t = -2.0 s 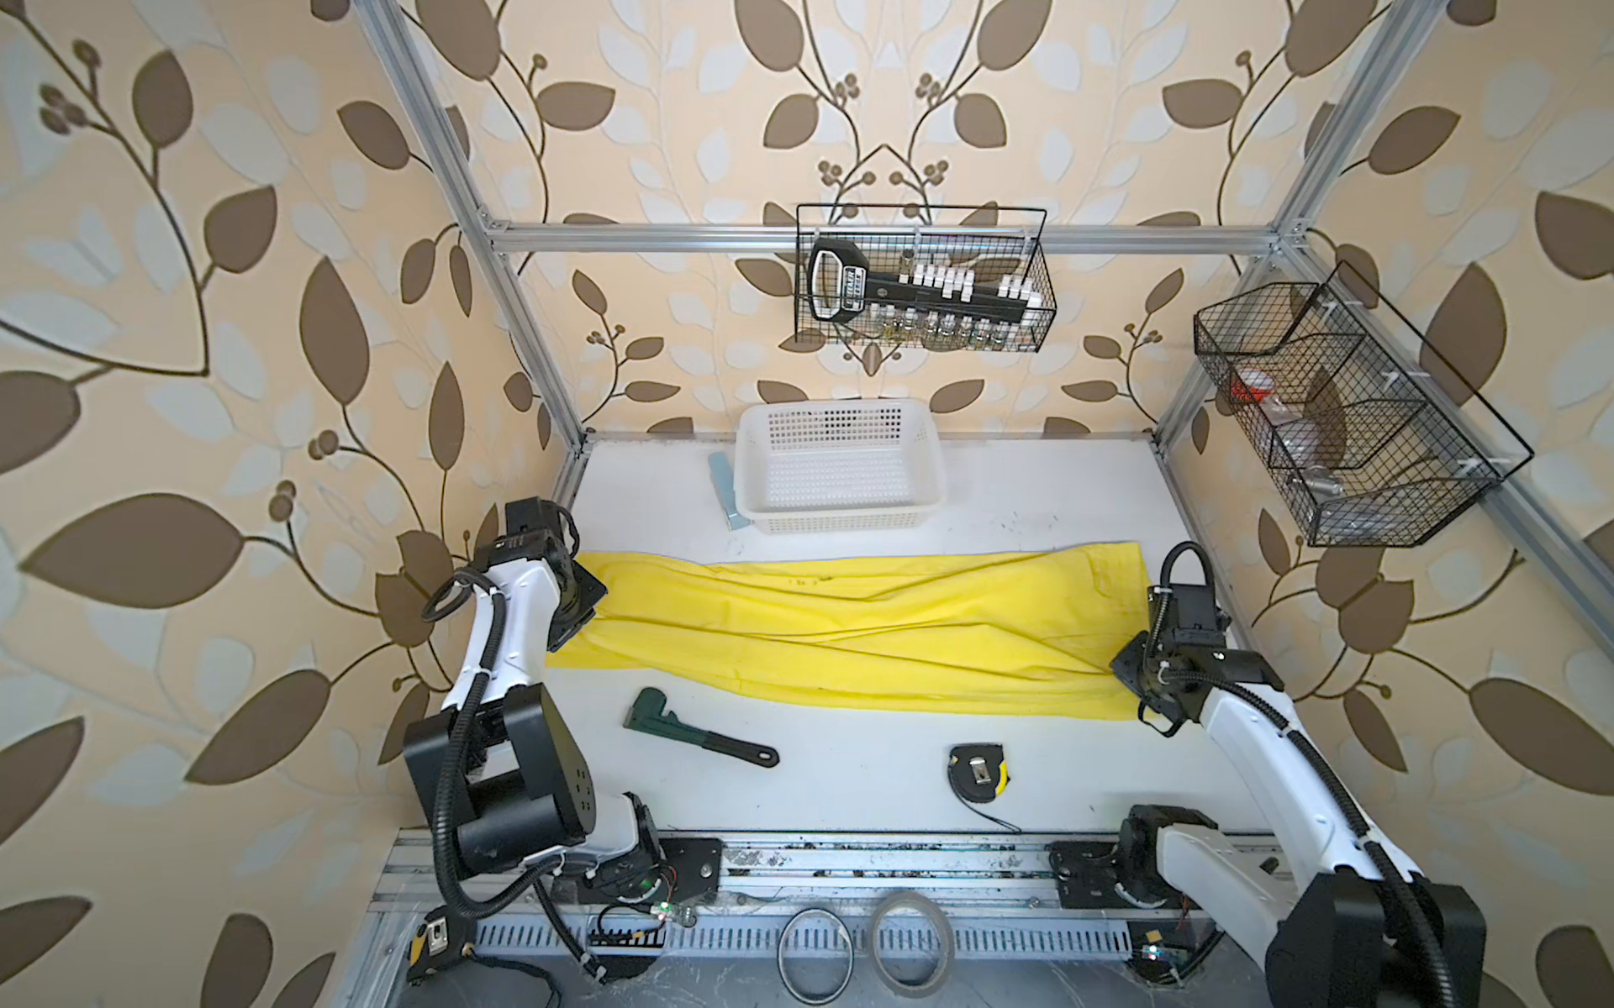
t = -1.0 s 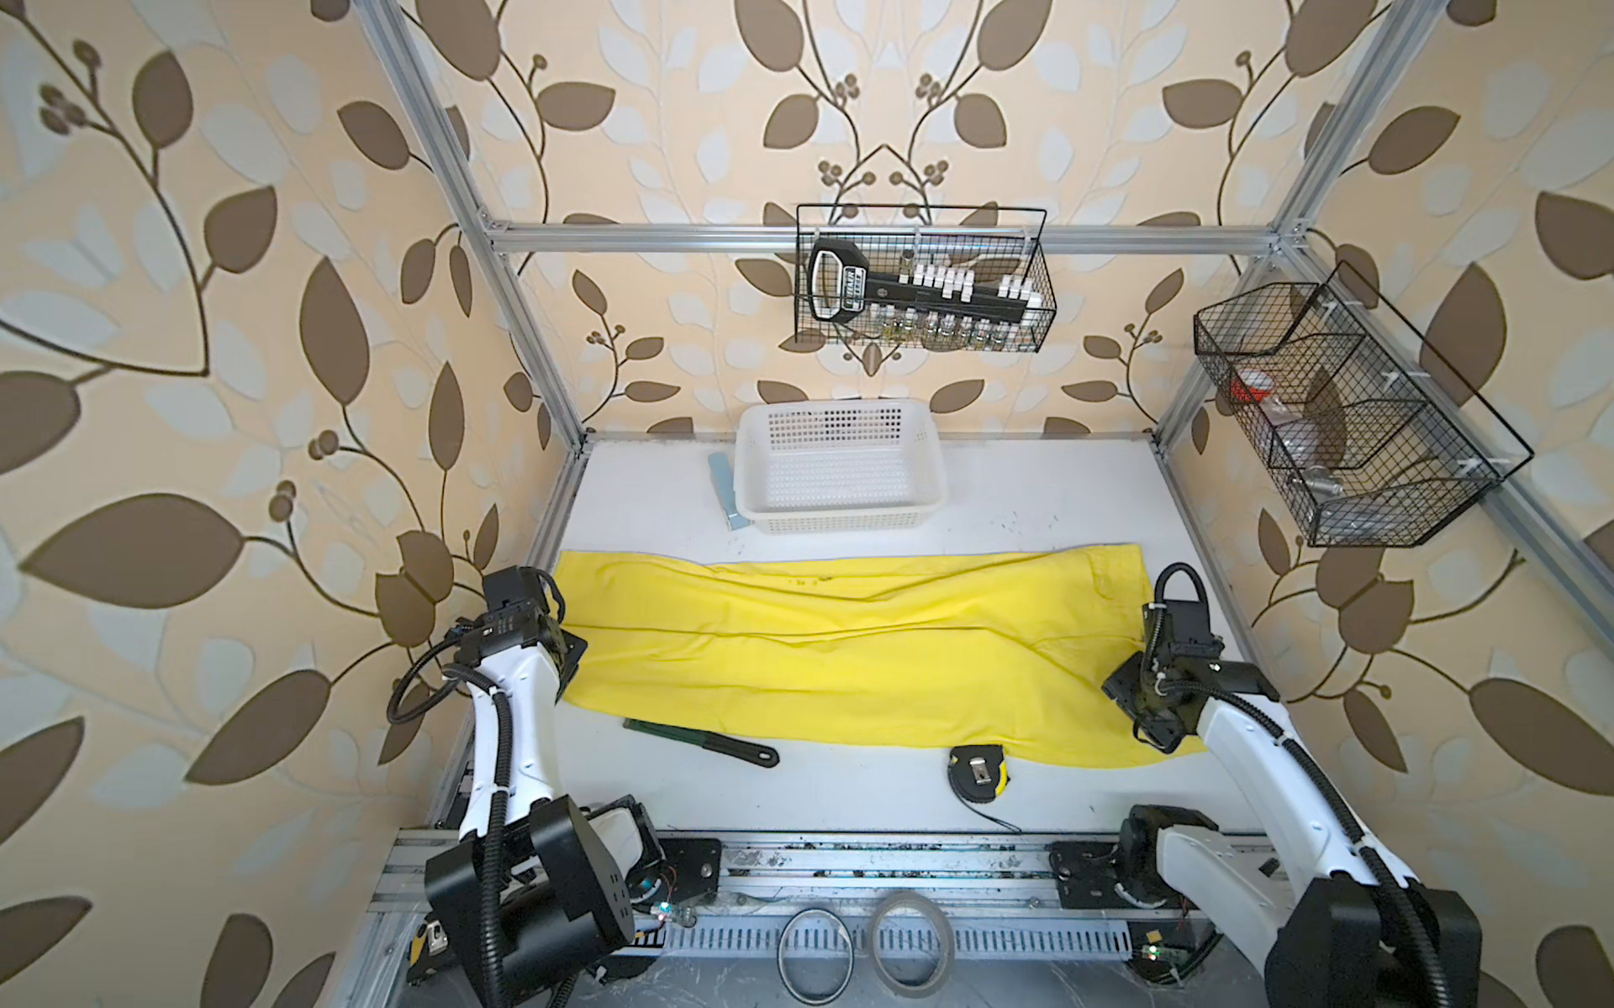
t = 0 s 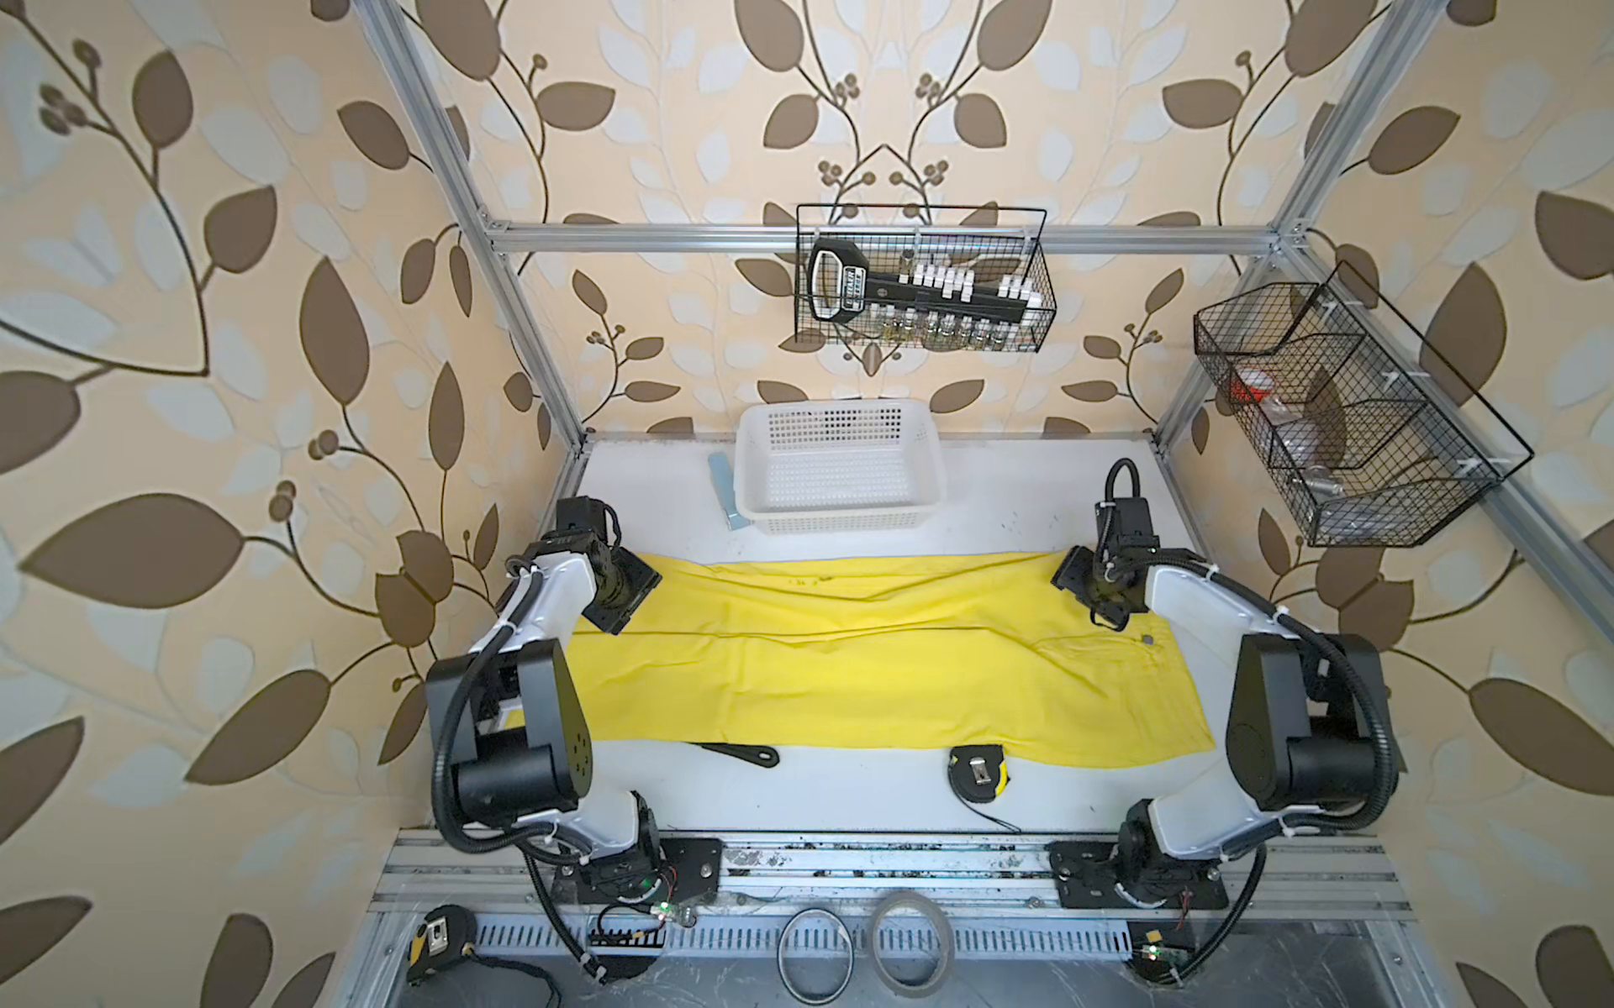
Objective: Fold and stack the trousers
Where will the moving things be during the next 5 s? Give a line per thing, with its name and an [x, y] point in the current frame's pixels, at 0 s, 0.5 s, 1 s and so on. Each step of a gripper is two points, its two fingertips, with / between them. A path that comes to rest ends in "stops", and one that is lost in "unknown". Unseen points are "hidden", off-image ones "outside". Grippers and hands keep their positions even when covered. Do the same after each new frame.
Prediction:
left gripper: [658, 582]/[618, 630] [677, 572]/[639, 615] [683, 574]/[645, 616] [682, 566]/[642, 610] [675, 533]/[636, 576] [696, 537]/[666, 572] [697, 533]/[669, 562] [689, 522]/[658, 549] [683, 507]/[643, 544] [608, 587]/[577, 627] [601, 629]/[574, 672]
right gripper: [1052, 582]/[1092, 620] [1035, 588]/[1069, 616] [1032, 578]/[1060, 599] [1035, 553]/[1061, 573] [1034, 509]/[1060, 535] [962, 571]/[988, 595] [940, 613]/[961, 632] [946, 622]/[966, 643] [1026, 580]/[1054, 607] [1127, 648]/[1160, 690] [1124, 675]/[1156, 719]

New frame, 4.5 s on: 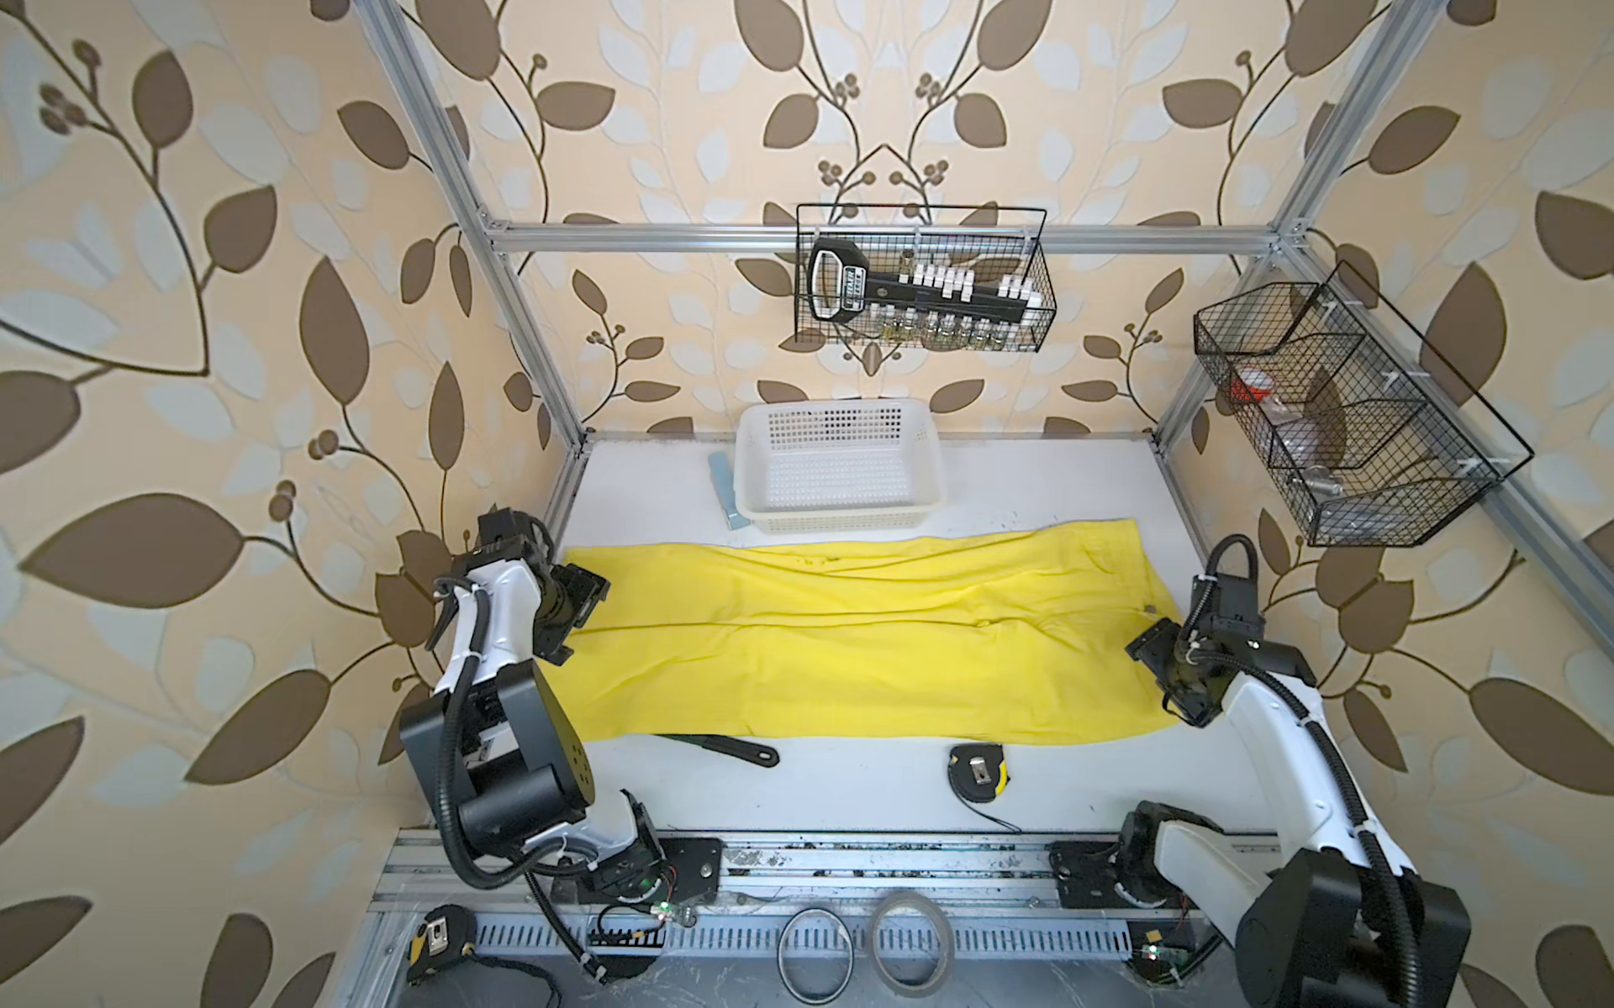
left gripper: [608, 587]/[577, 627] [601, 629]/[574, 672] [593, 661]/[572, 705] [582, 683]/[571, 719] [558, 675]/[552, 695] [524, 650]/[520, 660] [518, 632]/[515, 641] [542, 597]/[537, 605] [565, 570]/[557, 577] [585, 564]/[577, 572] [595, 557]/[588, 564]
right gripper: [1127, 648]/[1160, 690] [1124, 675]/[1156, 719] [1122, 676]/[1147, 721] [1122, 672]/[1142, 716] [1133, 659]/[1145, 684] [1159, 646]/[1167, 657] [1162, 632]/[1169, 642] [1132, 602]/[1140, 612] [1120, 587]/[1127, 597] [1107, 585]/[1115, 595] [1102, 582]/[1110, 592]

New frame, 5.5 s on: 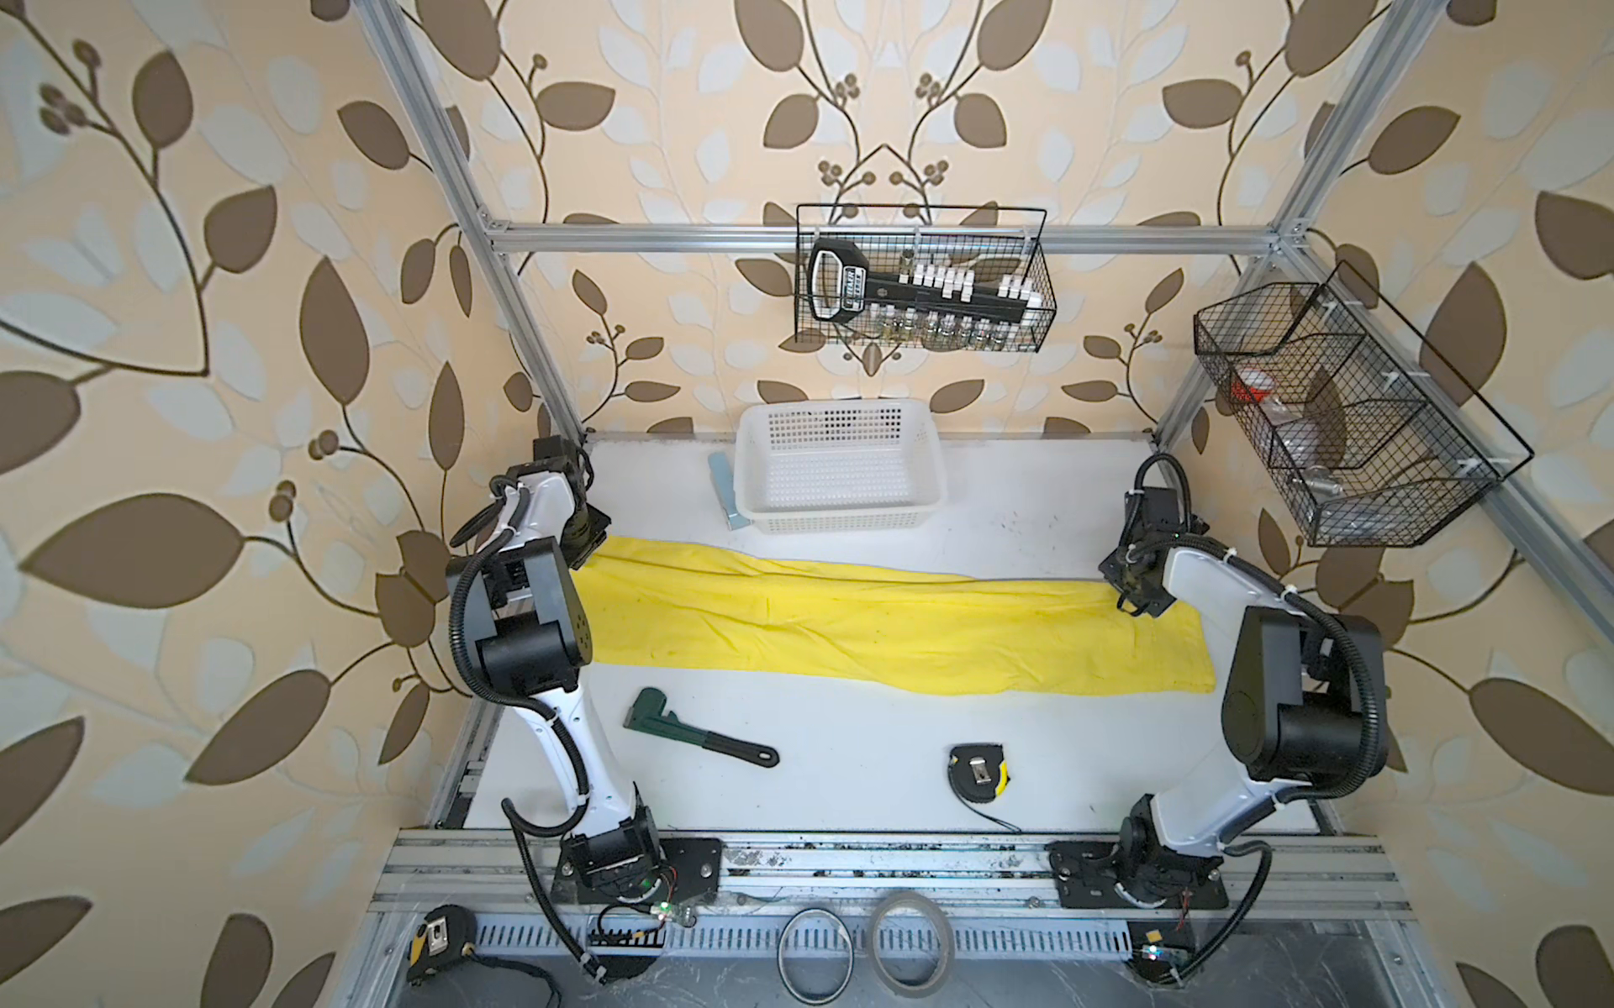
yellow trousers: [875, 622] [880, 617] [880, 617] [883, 617] [887, 617] [888, 617] [888, 617] [888, 617] [883, 617] [889, 617] [930, 618]
left gripper: [600, 542]/[590, 552] [610, 509]/[575, 542] [646, 549]/[582, 617] [652, 561]/[587, 627] [633, 560]/[574, 615] [621, 564]/[577, 594] [616, 586]/[589, 606] [613, 580]/[597, 605] [600, 556]/[590, 568] [653, 531]/[645, 541] [792, 531]/[781, 543]
right gripper: [1100, 572]/[1117, 600] [1110, 547]/[1135, 580] [1089, 592]/[1125, 630] [1081, 609]/[1118, 647] [1084, 616]/[1119, 654] [1057, 597]/[1090, 625] [1016, 583]/[1028, 615] [1016, 589]/[1029, 620] [1002, 592]/[1017, 625] stops

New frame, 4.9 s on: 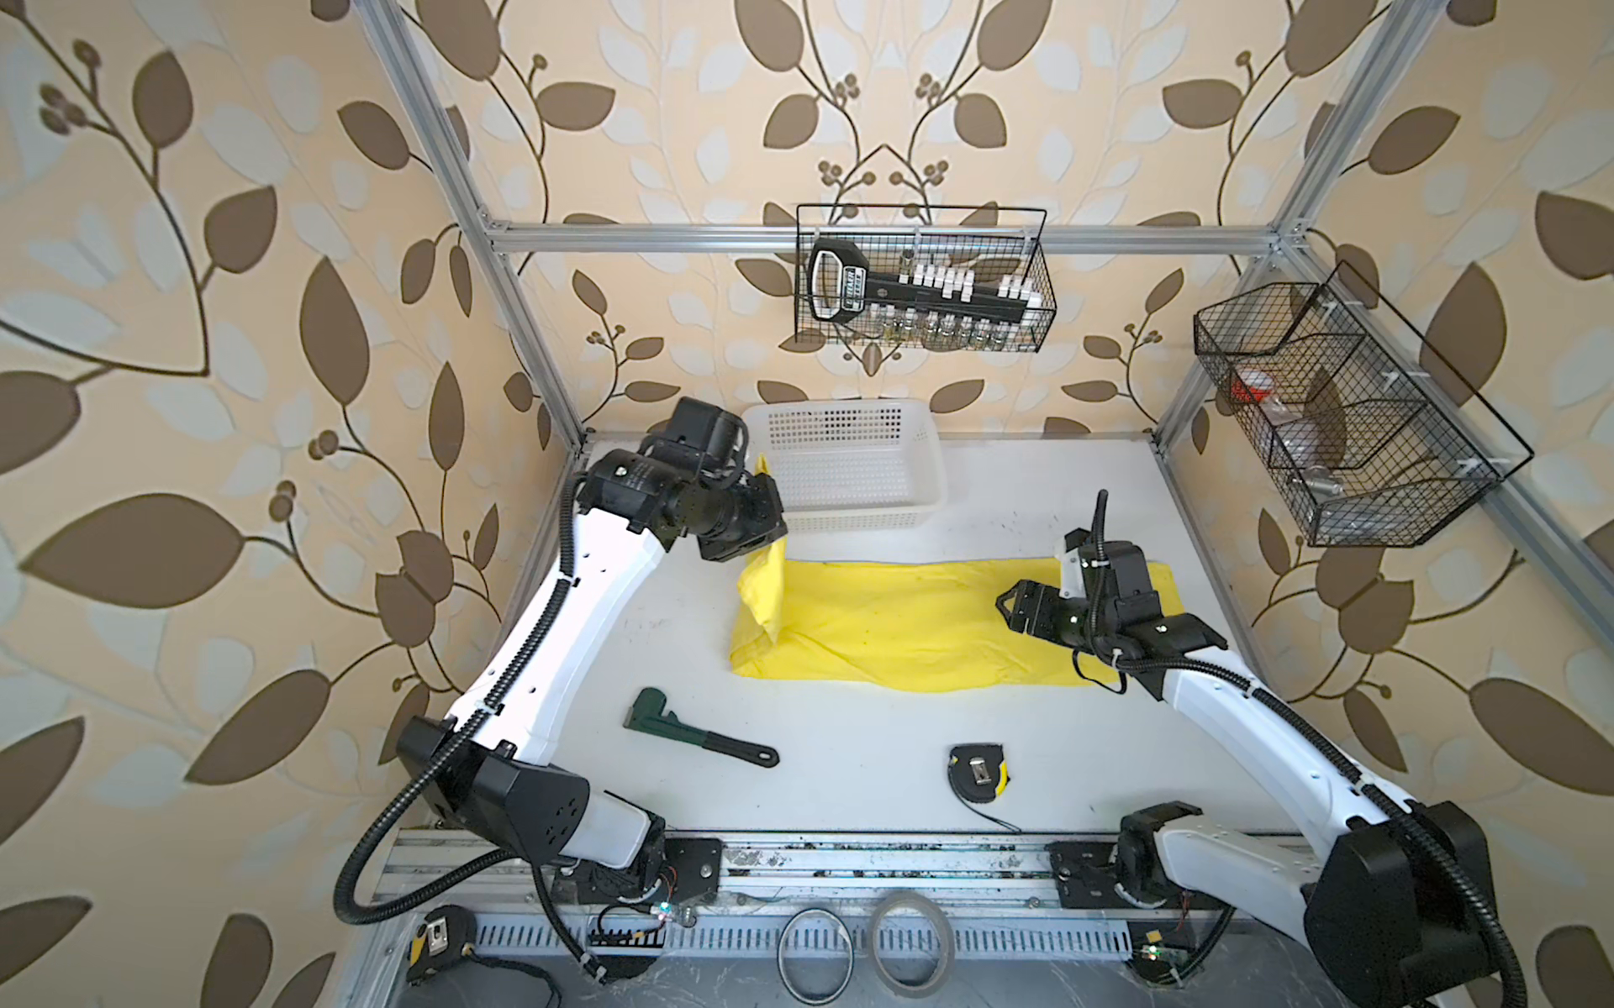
yellow trousers: [928, 617] [944, 619] [956, 620] [961, 620] [961, 620] [963, 620] [965, 620] [966, 620] [925, 615] [820, 605] [846, 609]
left gripper: [779, 527]/[769, 539] [872, 558]/[861, 566] [940, 584]/[926, 589] [971, 587]/[929, 594] [958, 580]/[908, 586] [884, 596]/[844, 608] [809, 611]/[780, 629] [779, 615]/[767, 627] [724, 572]/[716, 585] [673, 522]/[663, 534] [770, 541]/[759, 551]
right gripper: [996, 600]/[1011, 630] [1009, 600]/[1024, 630] [1016, 603]/[1032, 633] [1017, 607]/[1032, 638] [1014, 609]/[1030, 639] [992, 618]/[1008, 649] [970, 627]/[987, 659] [968, 622]/[986, 655] [1014, 610]/[1032, 643] [999, 633]/[1019, 663] [995, 641]/[1011, 668]

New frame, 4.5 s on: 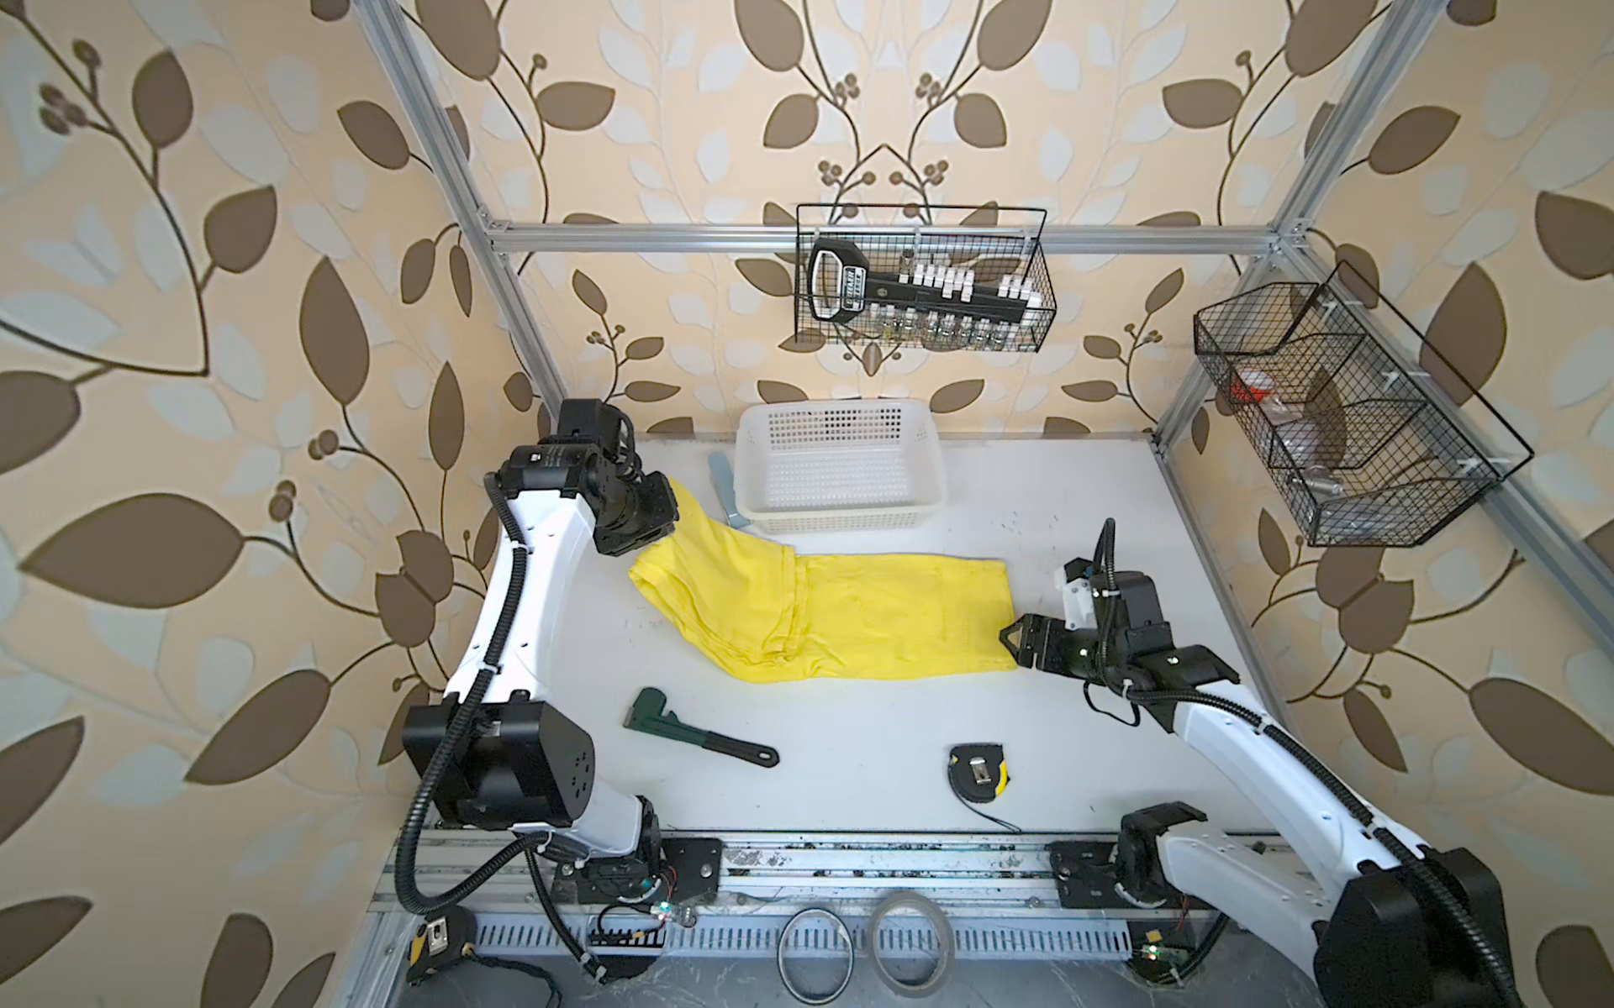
yellow trousers: [820, 605] [846, 609] [872, 613] [889, 615] [901, 615] stops
left gripper: [673, 522]/[663, 534] [770, 541]/[759, 551] [867, 559]/[854, 568] [936, 580]/[922, 586] [986, 601]/[971, 606] [1006, 610]/[970, 613] [998, 605]/[945, 608] [992, 628]/[938, 630] [996, 654]/[943, 656] stops
right gripper: [999, 633]/[1019, 663] [995, 641]/[1011, 668] [990, 649]/[1004, 673] [989, 654]/[1002, 677] [991, 655]/[1003, 680] [1013, 644]/[1029, 672] [1023, 619]/[1040, 651] [994, 598]/[1010, 624] [978, 582]/[993, 605] [978, 568]/[991, 593] [981, 543]/[986, 576]

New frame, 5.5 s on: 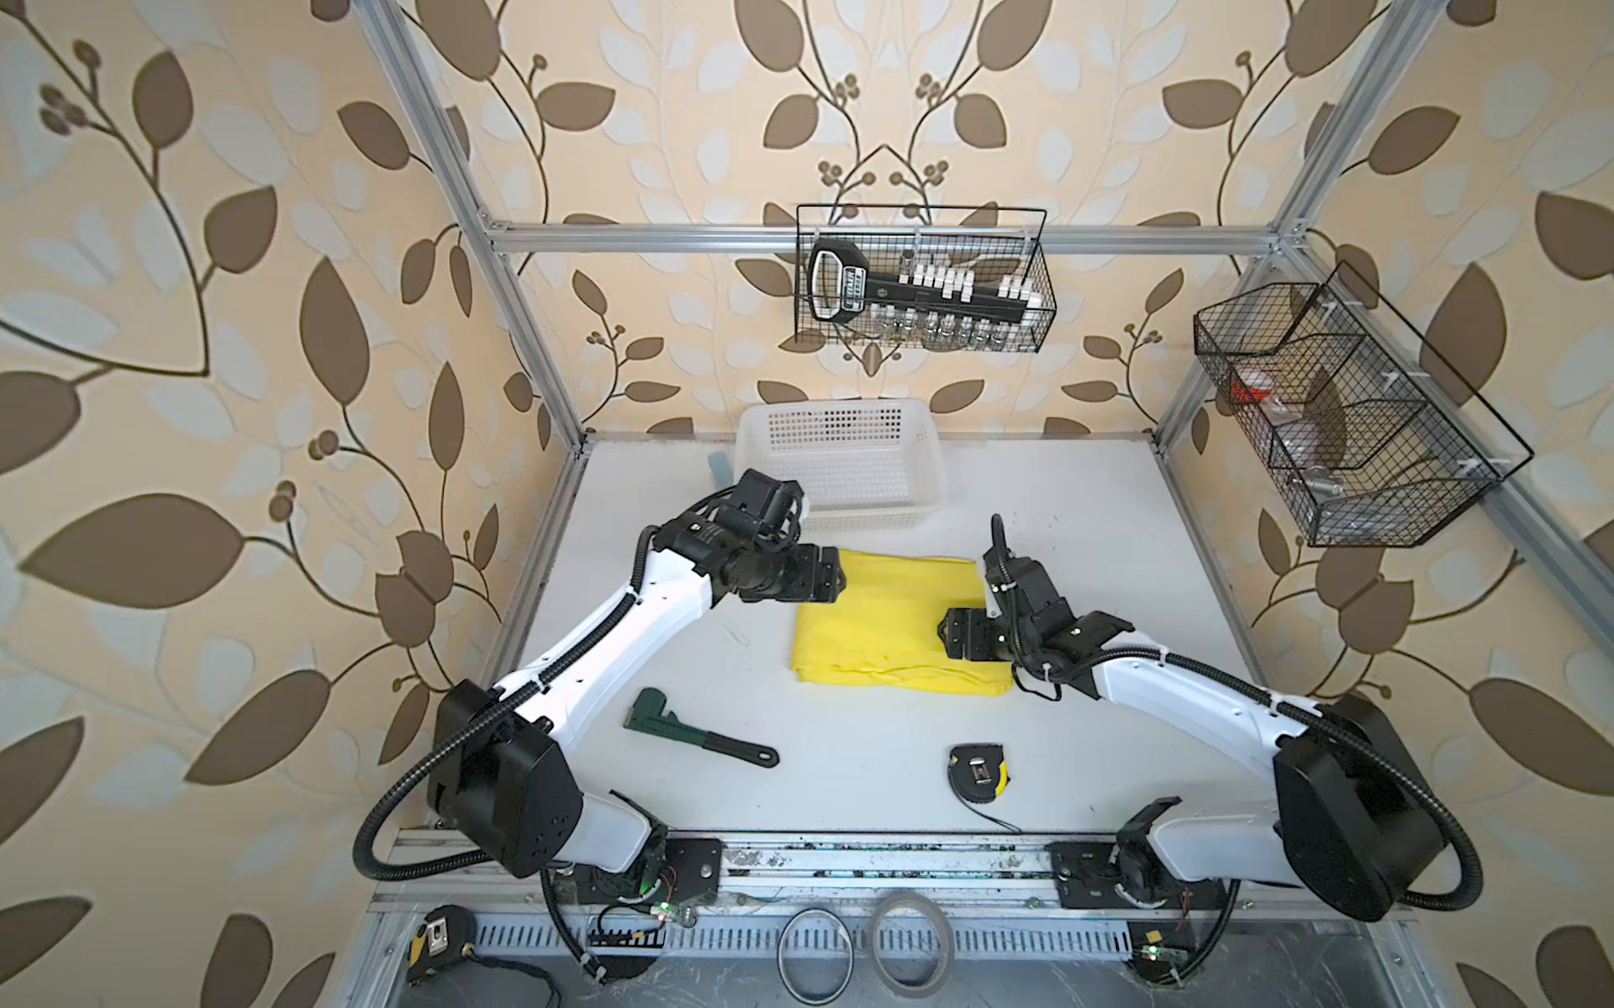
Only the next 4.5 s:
yellow trousers: [903, 622] [918, 624] [925, 625] [952, 613] [1008, 597] [1033, 564] [1029, 524] [1026, 499] stops
left gripper: [840, 559]/[837, 600] [795, 563]/[794, 601] [767, 560]/[768, 598] stops
right gripper: [941, 622]/[948, 655] [978, 614]/[979, 647] [942, 624]/[944, 660] [933, 621]/[935, 656] [989, 594]/[986, 625] [1015, 553]/[1012, 583] [1009, 513]/[1011, 542] [1004, 489]/[1011, 517] [1047, 497]/[1047, 525] [1069, 501]/[1064, 527]

